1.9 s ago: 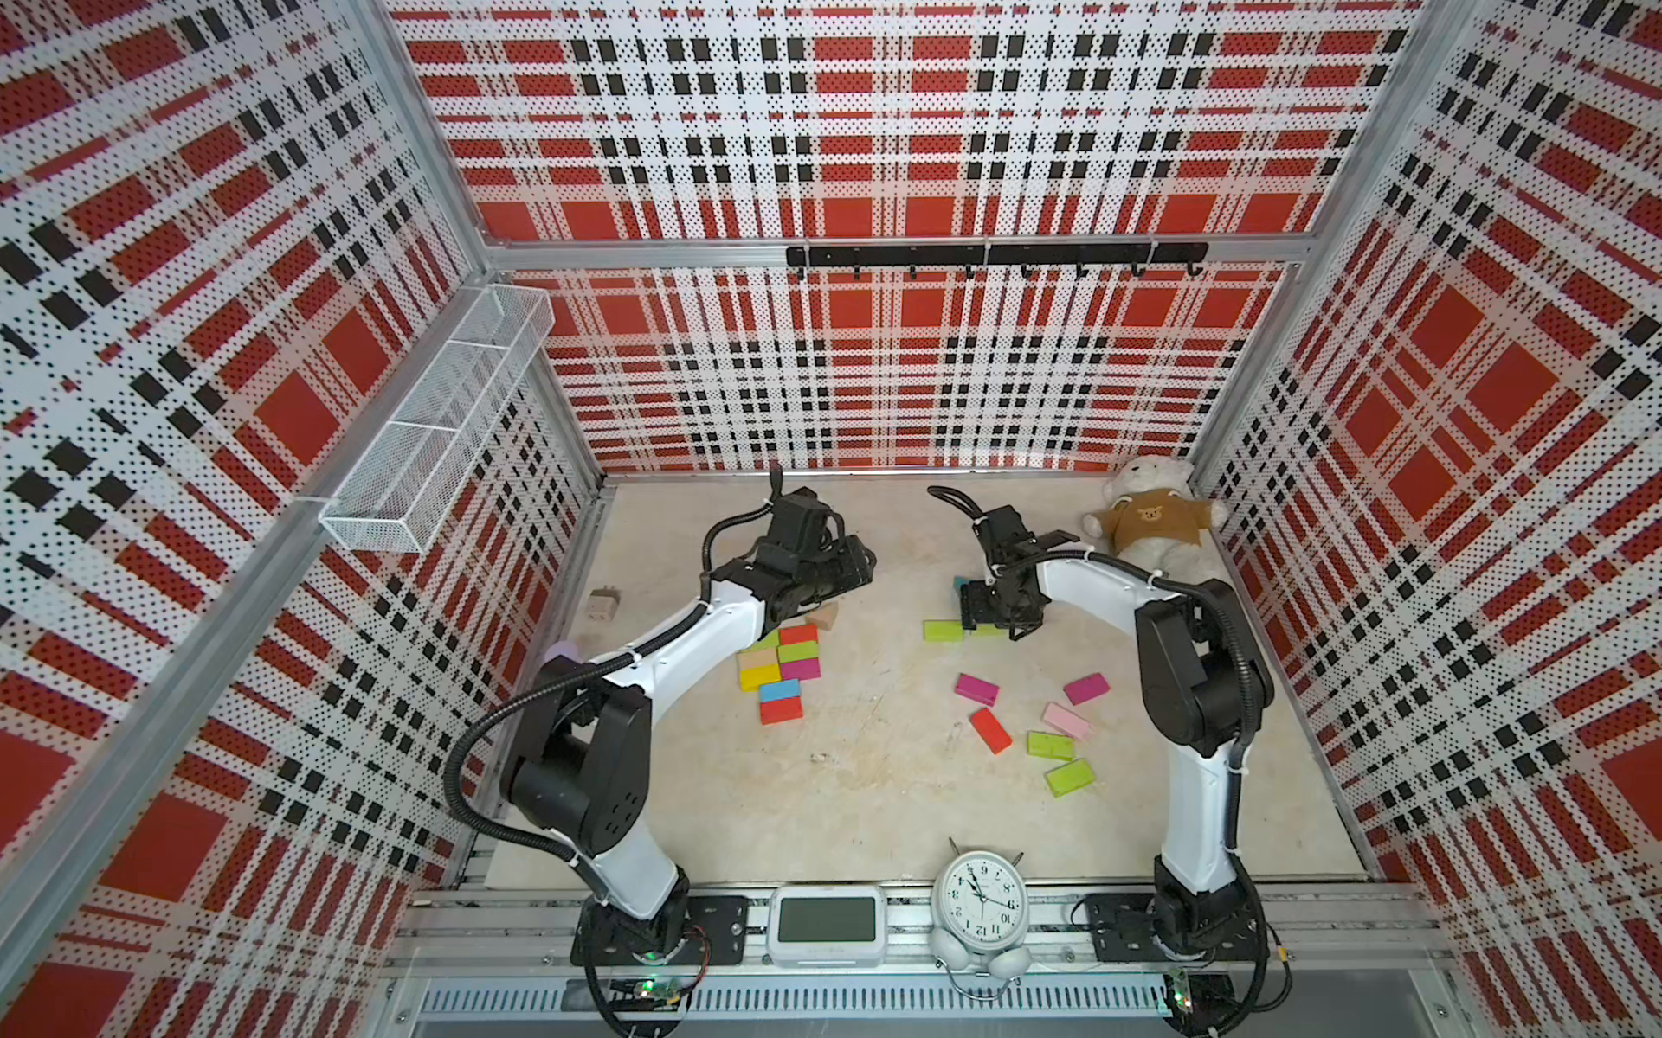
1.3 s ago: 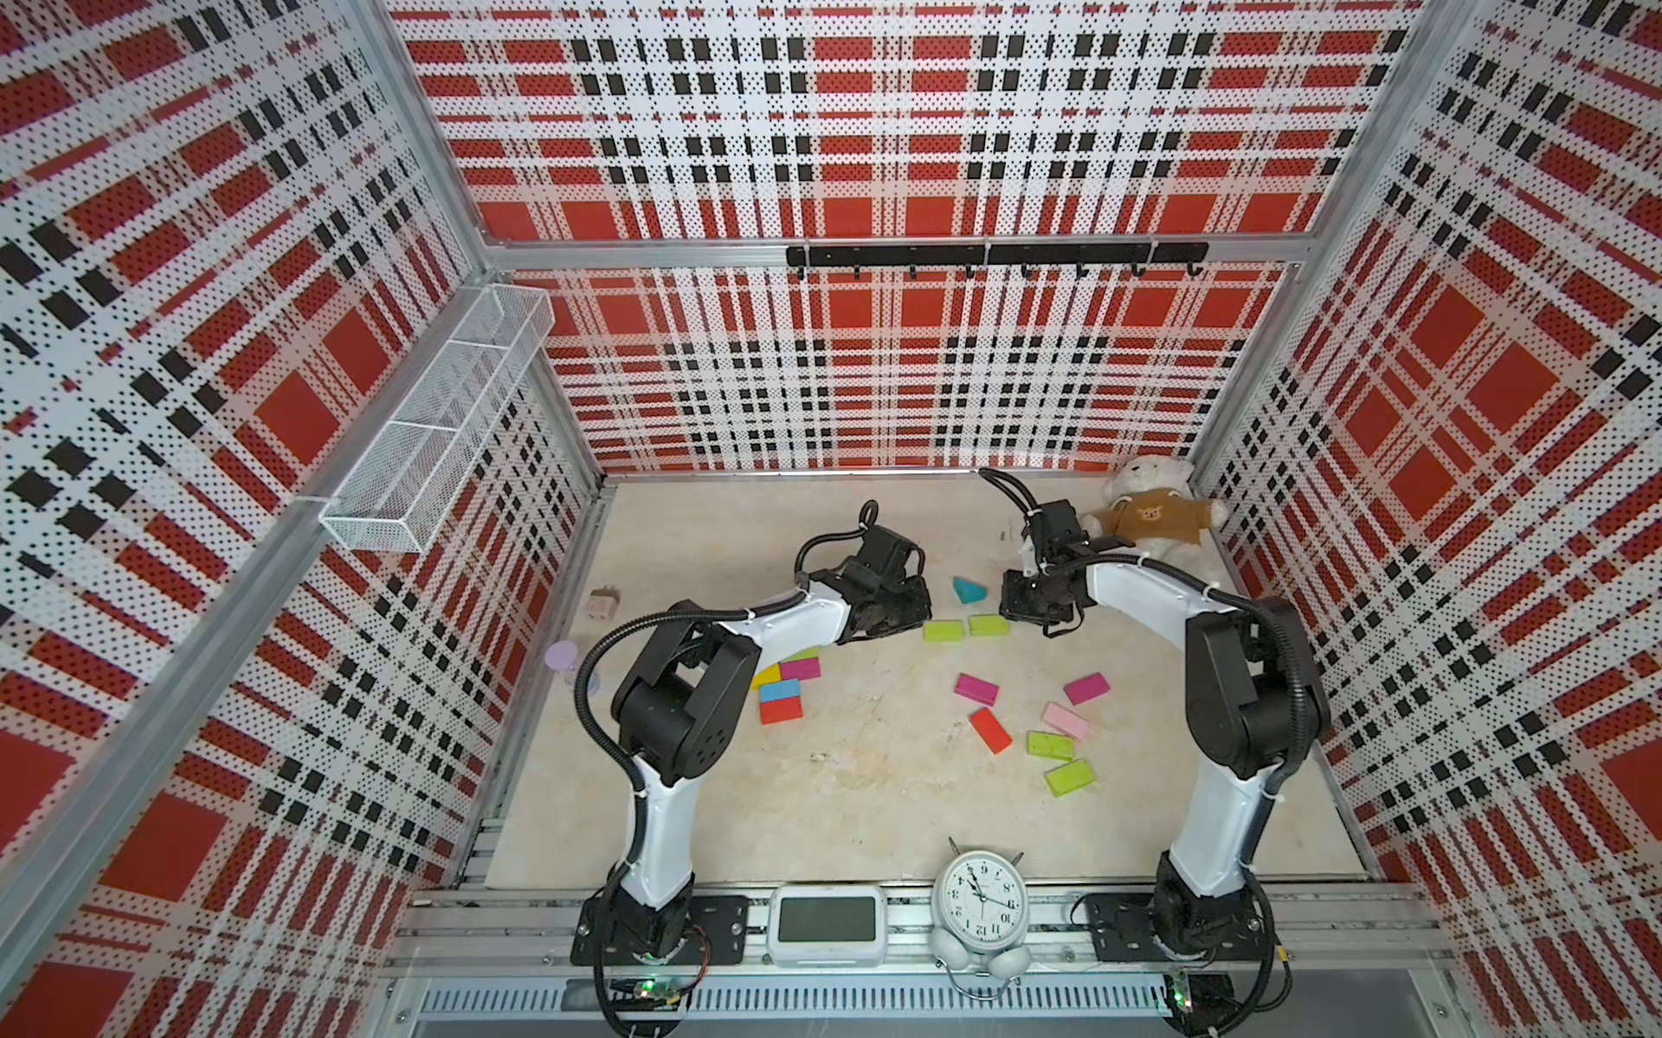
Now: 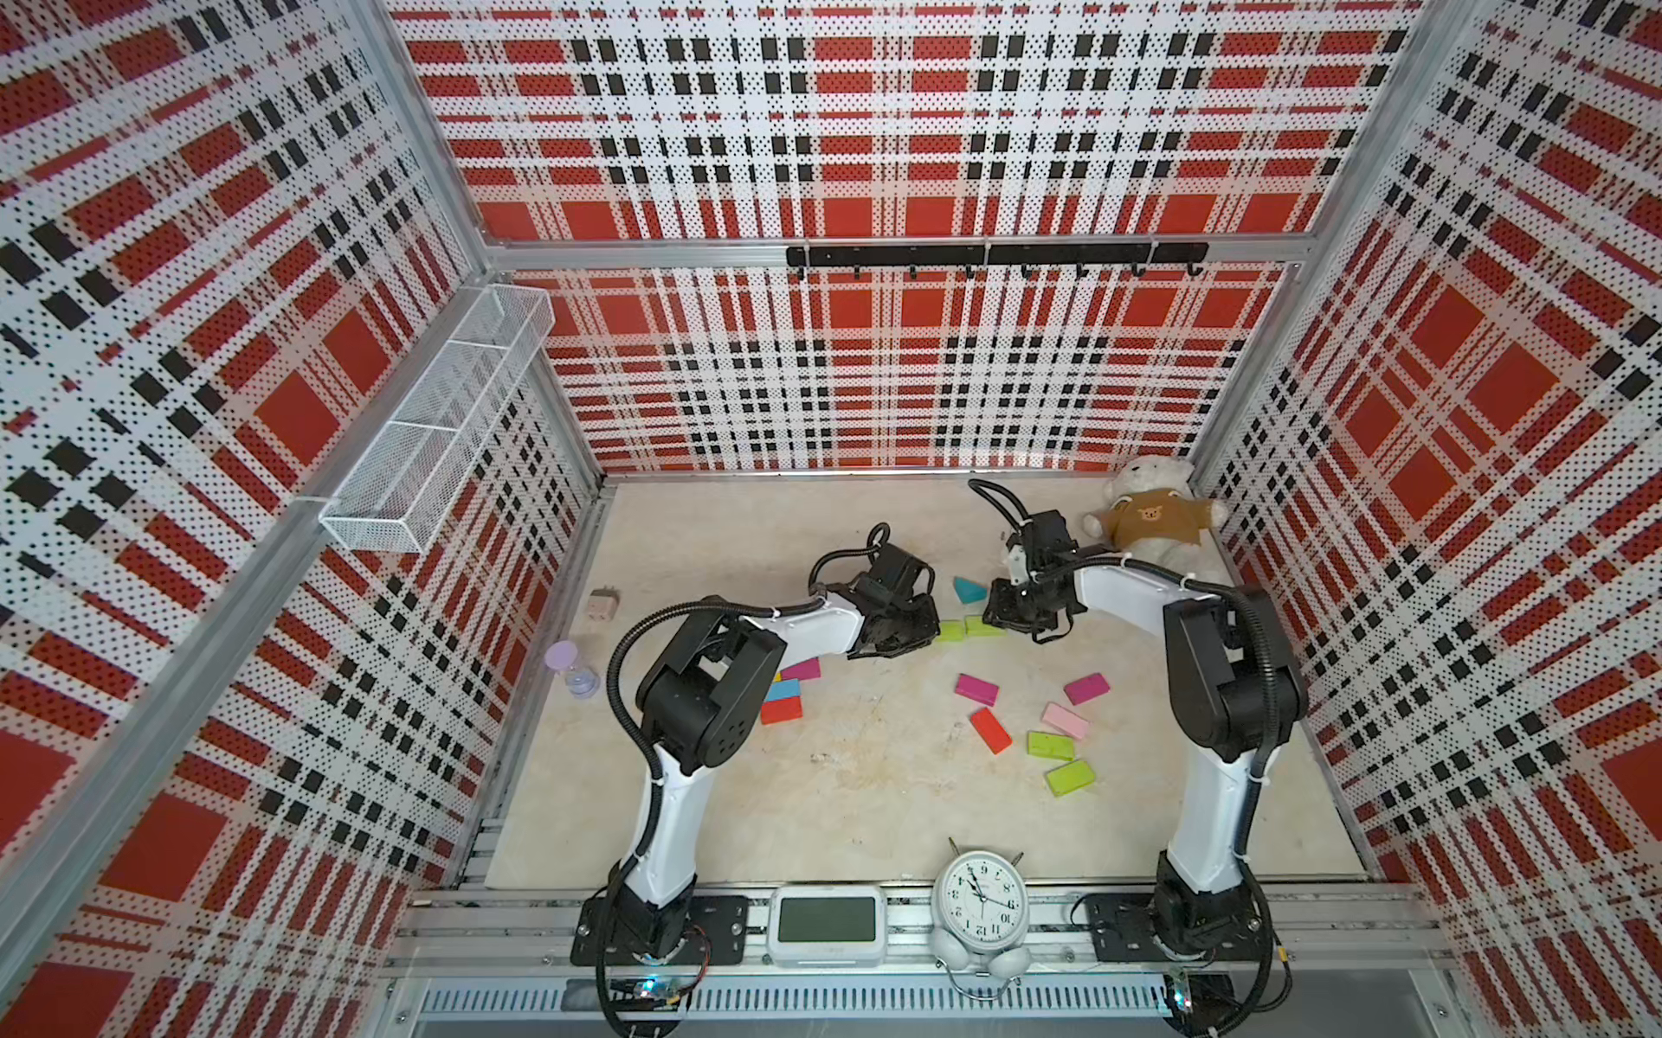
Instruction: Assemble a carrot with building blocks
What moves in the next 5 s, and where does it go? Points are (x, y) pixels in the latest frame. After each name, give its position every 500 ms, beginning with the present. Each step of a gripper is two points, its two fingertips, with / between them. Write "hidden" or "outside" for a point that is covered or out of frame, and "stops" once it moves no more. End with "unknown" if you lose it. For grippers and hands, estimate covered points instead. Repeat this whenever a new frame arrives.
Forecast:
robot's left gripper: (933, 634)/(935, 633) (941, 633)/(942, 632) (945, 629)/(947, 628) (905, 635)/(923, 627) (926, 636)/(941, 630) (924, 634)/(941, 626) (891, 606)/(912, 594) (872, 614)/(892, 601) stops
robot's right gripper: (983, 620)/(1001, 623) (981, 622)/(1000, 625) (981, 622)/(1000, 625) (980, 623)/(999, 626) (979, 623)/(998, 626) (980, 624)/(1003, 628) (962, 561)/(996, 563) (950, 585)/(982, 579) (952, 595)/(978, 588) (954, 595)/(972, 590) (927, 591)/(943, 586)

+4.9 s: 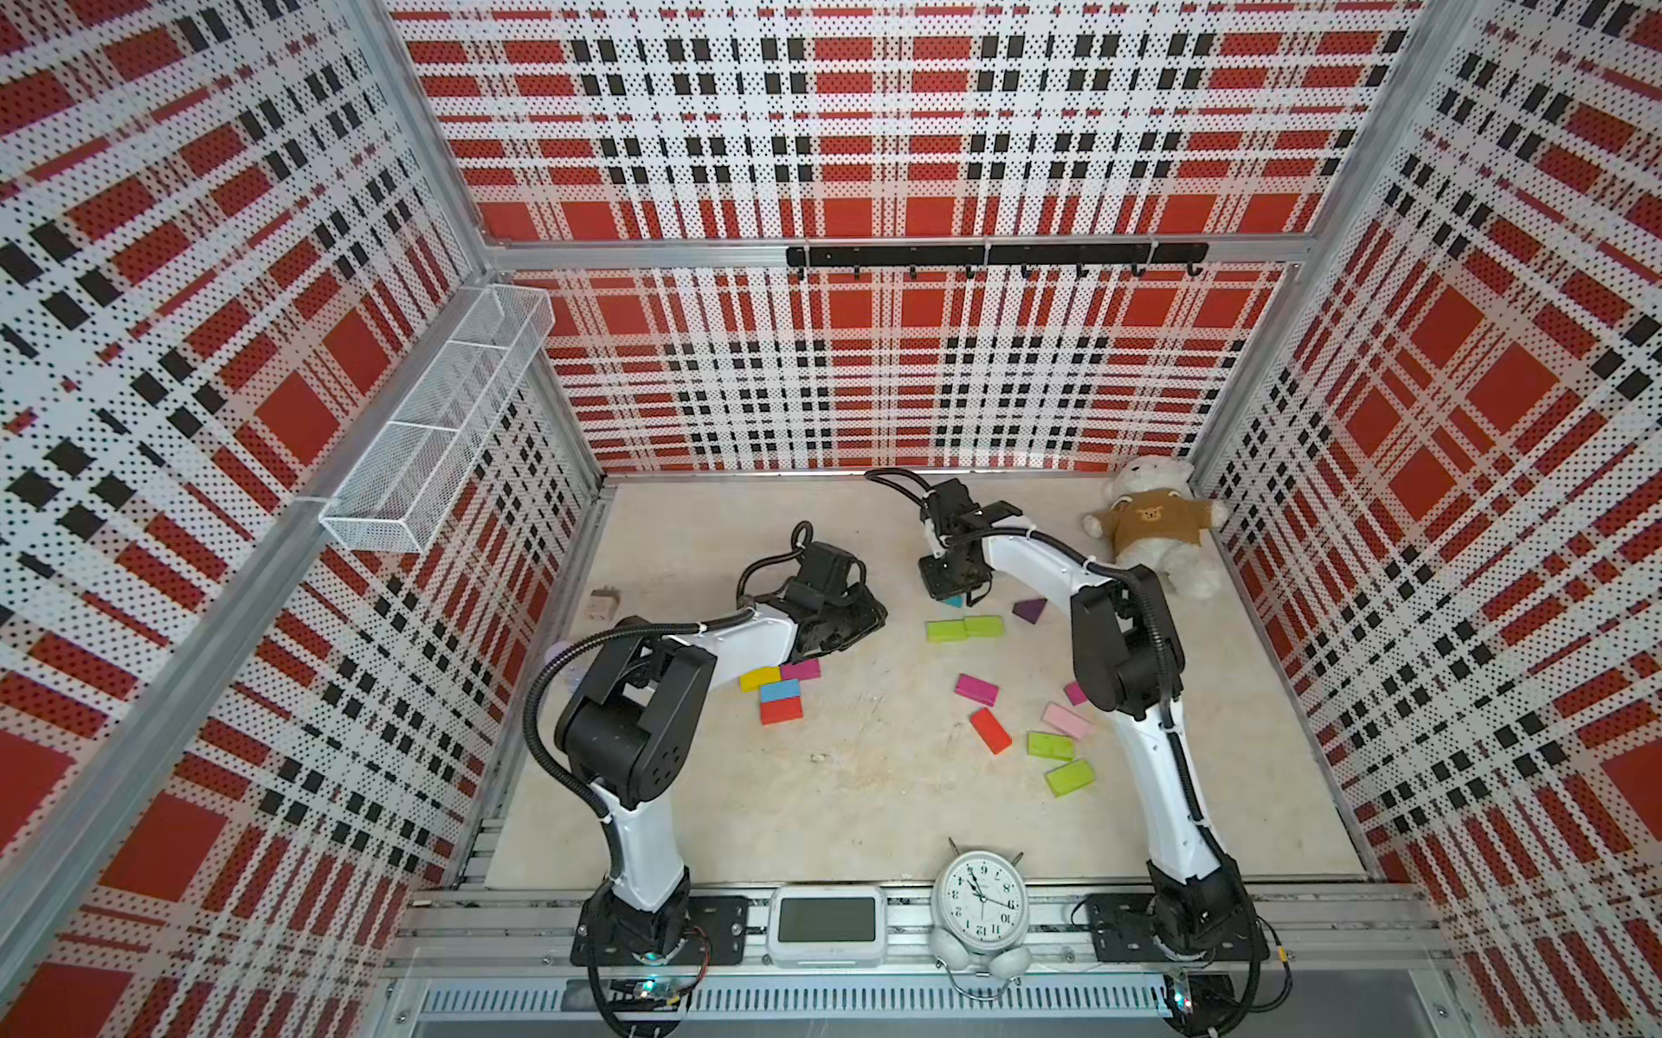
robot's right gripper: (932, 591)/(949, 586) (915, 596)/(931, 591) (909, 603)/(926, 598) (904, 611)/(926, 603) (903, 615)/(926, 606) (901, 605)/(935, 593) (982, 565)/(1027, 570) (1004, 594)/(1046, 607) (1005, 596)/(1031, 606) (999, 590)/(1019, 598) (998, 589)/(1015, 596)

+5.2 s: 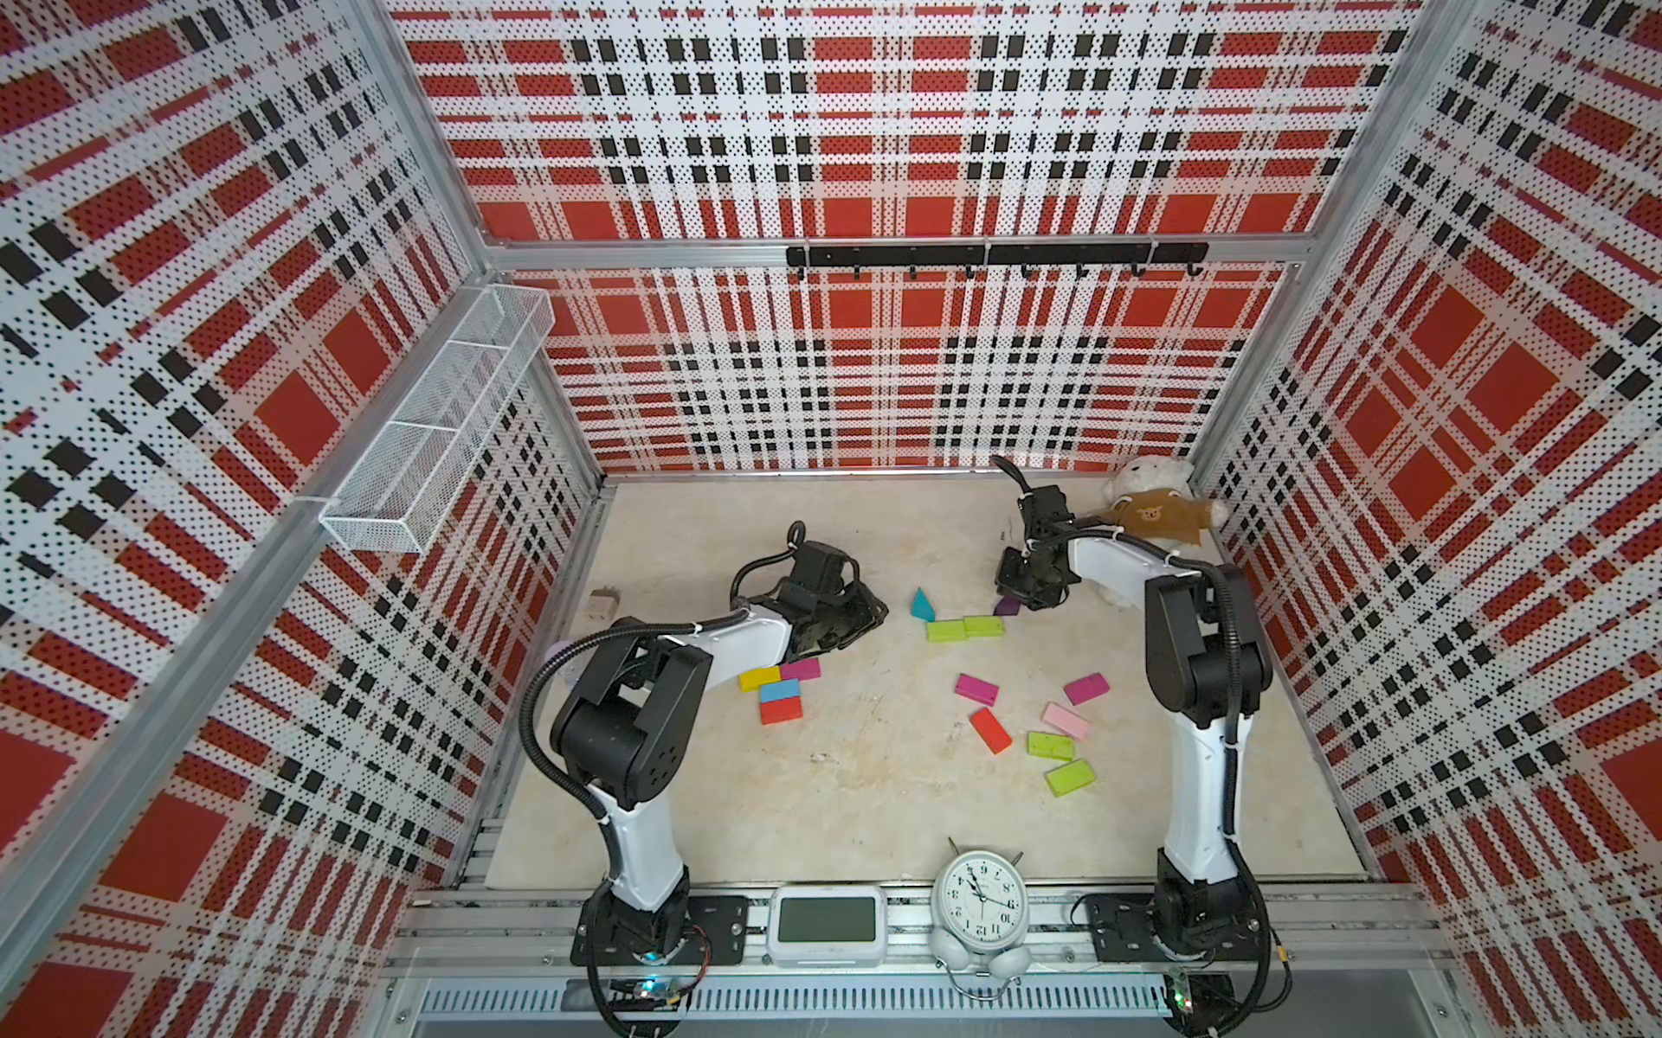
magenta rectangular block: (976, 688) (976, 688) (976, 688) (976, 688) (976, 688) hidden hidden hidden hidden hidden (945, 649)
robot's left gripper: (867, 621)/(887, 608) (867, 622)/(886, 609) (826, 610)/(852, 590) (807, 603)/(833, 582) (809, 607)/(834, 587) (807, 619)/(833, 598) stops
robot's right gripper: (998, 590)/(1015, 597) (993, 567)/(1024, 579) (957, 647)/(1004, 651) (952, 687)/(1003, 693) (959, 690)/(998, 696) (935, 662)/(971, 660) (929, 661)/(964, 656) (929, 655)/(965, 650) (929, 654)/(966, 649) (926, 655)/(972, 649) (963, 640)/(1012, 636)

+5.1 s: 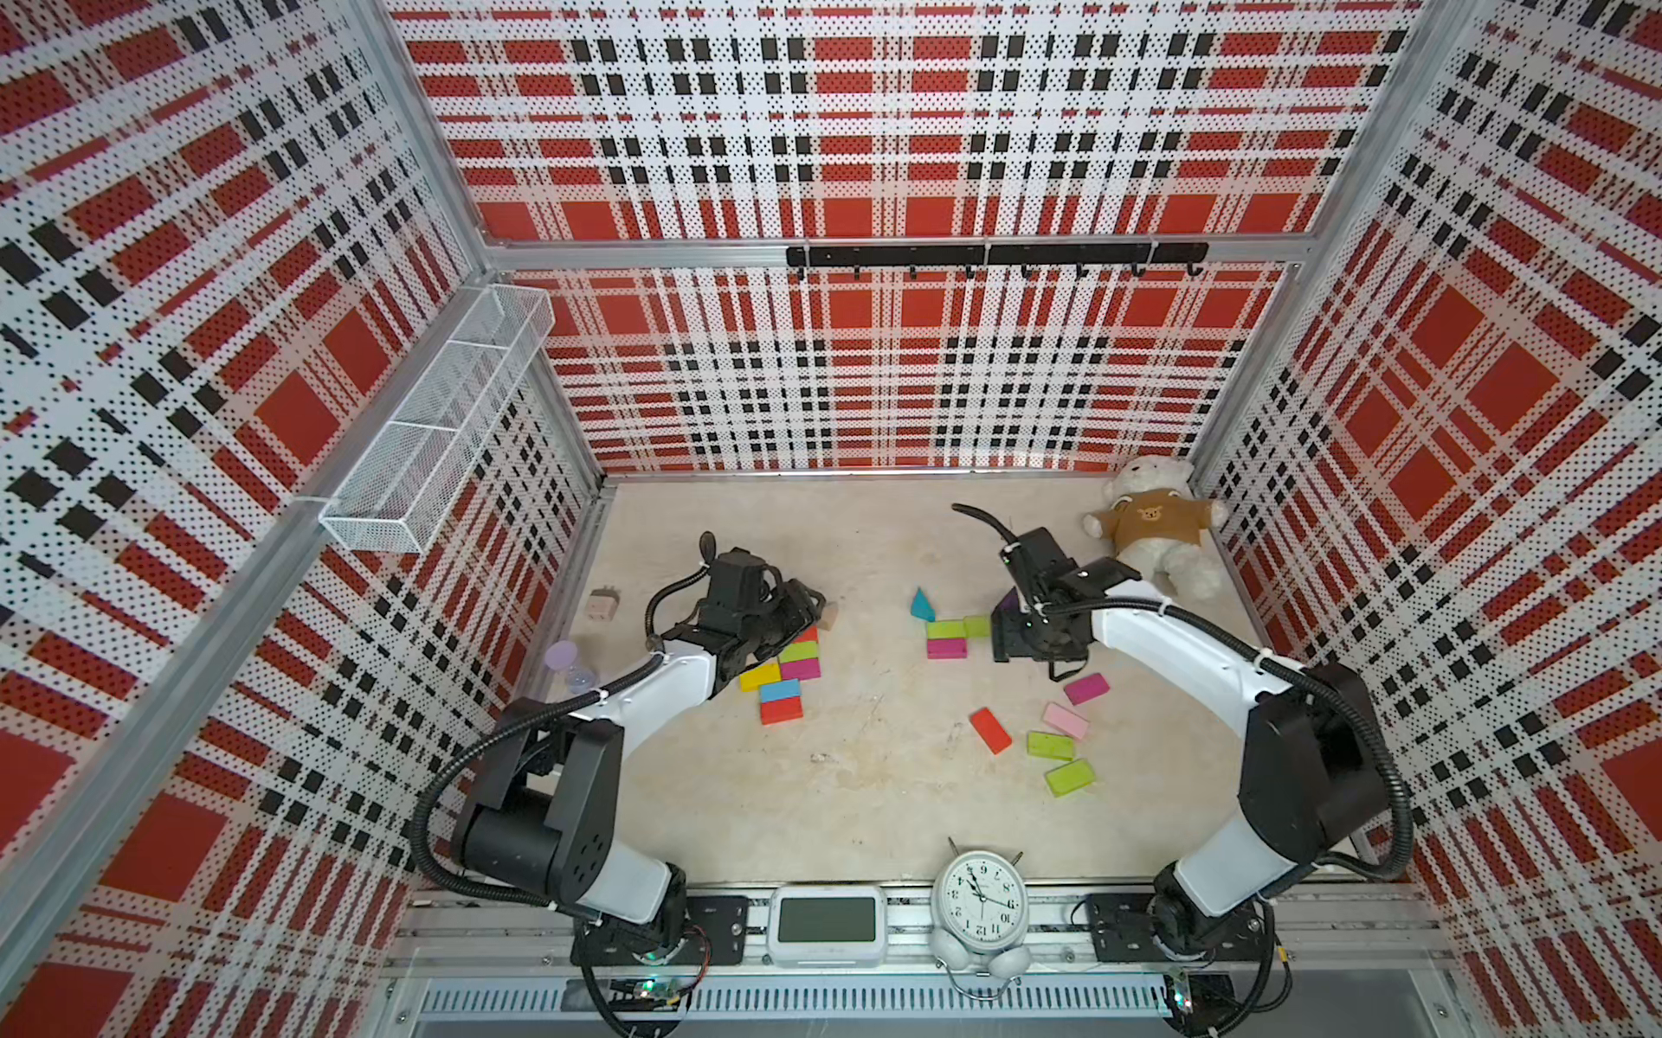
magenta rectangular block: (1085, 688) (1085, 688) (1085, 688) (1092, 683) (1061, 674) (1021, 664) (1006, 658) (996, 654) stops
robot's left gripper: (798, 620)/(823, 598) (813, 615)/(838, 595) (814, 618)/(840, 597) (814, 618)/(840, 597) (814, 618)/(840, 597) (813, 618)/(839, 598) (814, 618)/(839, 598) (813, 618)/(838, 597) (812, 618)/(838, 597) (848, 627)/(861, 619) (914, 663)/(923, 659)
robot's right gripper: (998, 648)/(1049, 648) (1070, 692)/(1126, 693) (1070, 699)/(1124, 698) (1074, 681)/(1119, 683) (1070, 680)/(1107, 682) (1002, 664)/(1038, 662) (977, 652)/(1012, 652) (969, 648)/(1003, 648) (964, 647)/(1004, 647) (970, 634)/(1008, 635) (995, 658)/(1018, 659)

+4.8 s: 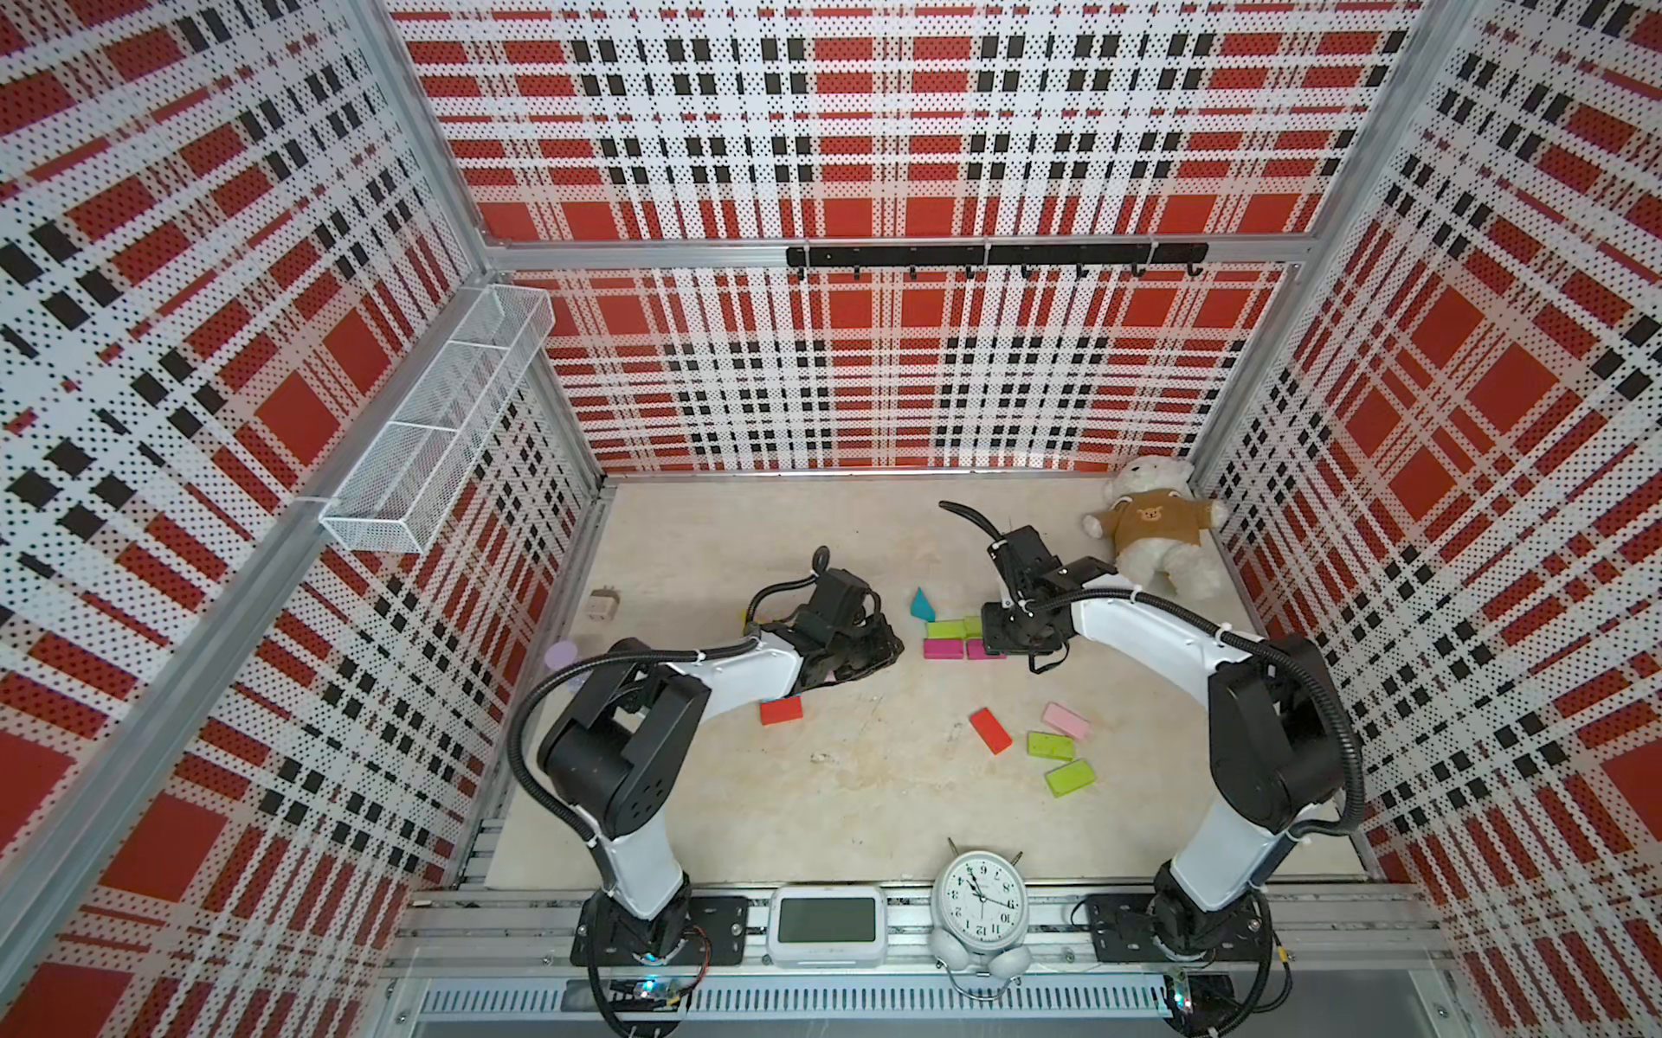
red rectangular block: (989, 729) (989, 729) (989, 729) (989, 729) (989, 729) (988, 728) (982, 721) hidden hidden (948, 670) (948, 670)
robot's left gripper: (894, 651)/(904, 646) (916, 662)/(924, 659) (920, 656)/(928, 653) (921, 656)/(928, 652) (886, 631)/(903, 621) (841, 626)/(859, 614) (833, 629)/(851, 617) (819, 630)/(837, 617) (819, 630)/(837, 616) (821, 633)/(839, 620) (859, 654)/(876, 644)
robot's right gripper: (984, 643)/(1014, 643) (998, 653)/(1019, 655) (996, 654)/(1017, 656) (995, 658)/(1015, 660) (964, 693)/(999, 690) (973, 734)/(1005, 725) (962, 713)/(978, 706) (929, 690)/(955, 677) (940, 703)/(972, 689) (958, 697)/(990, 686) (967, 691)/(997, 682)

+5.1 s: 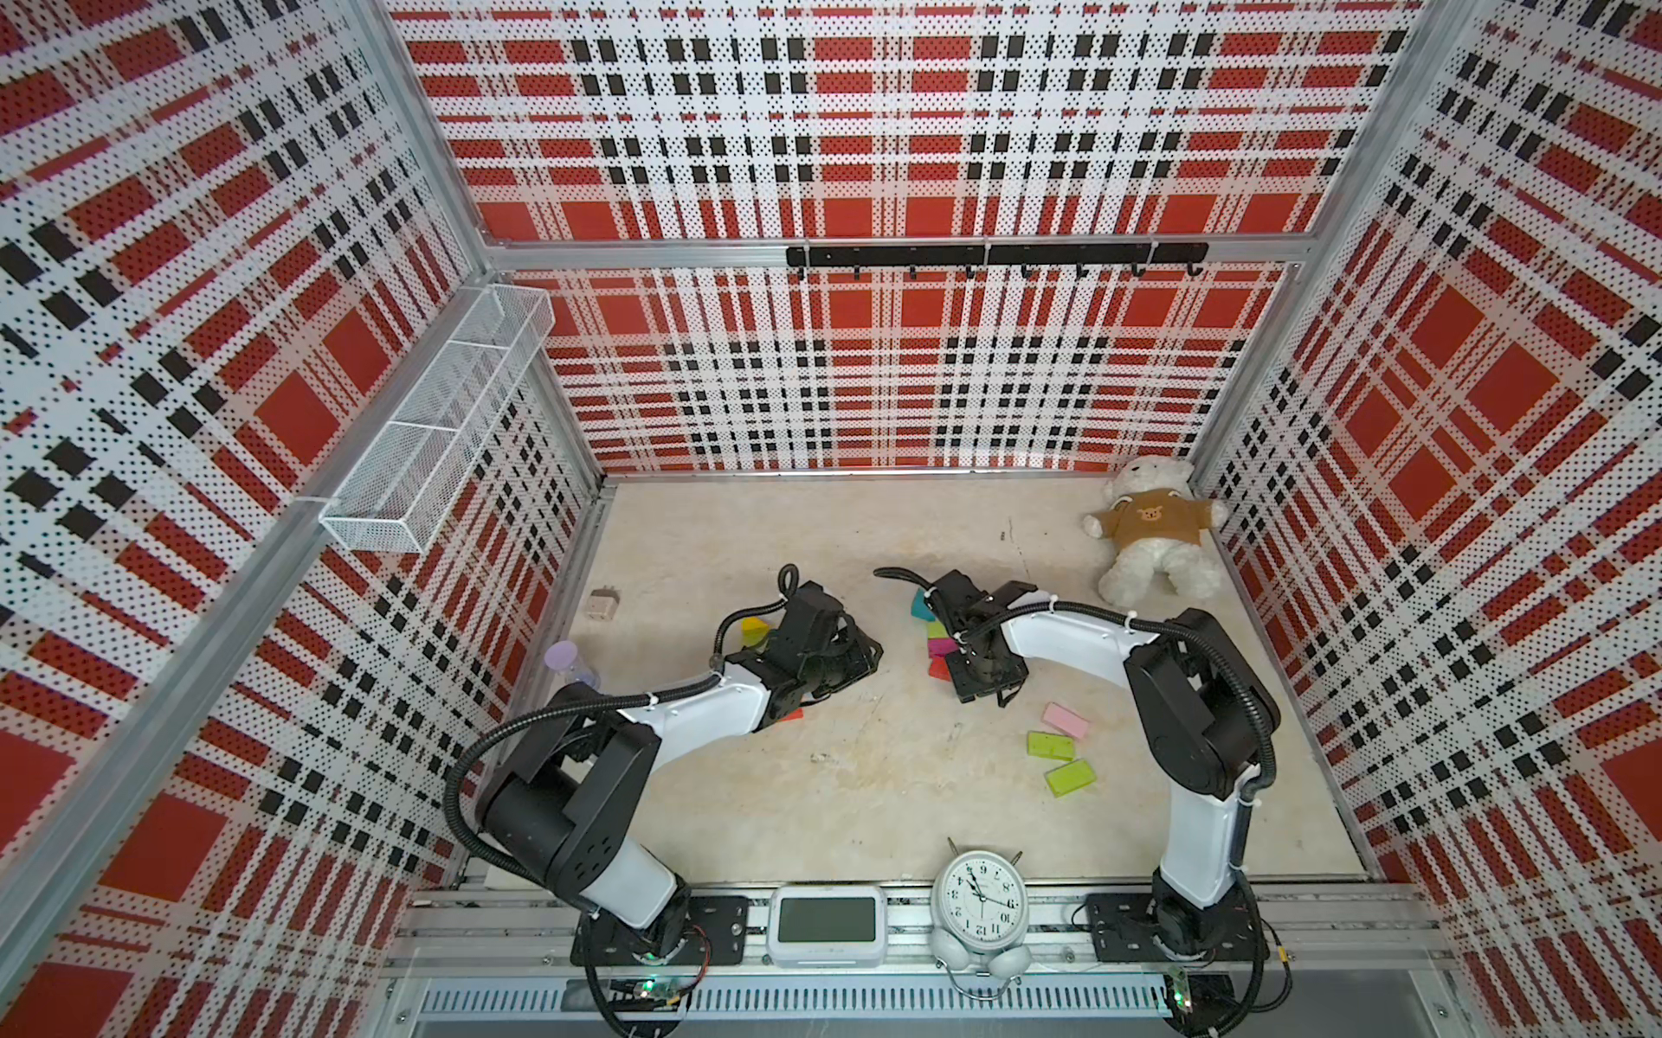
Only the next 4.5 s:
robot's right gripper: (968, 690)/(998, 681) (972, 686)/(1002, 677) (972, 680)/(1002, 671) (971, 677)/(1001, 669) (1003, 667)/(1056, 666) (1040, 718)/(1100, 737) (1044, 712)/(1090, 734) (1036, 707)/(1071, 721) (998, 684)/(1033, 687) (979, 670)/(1013, 670)

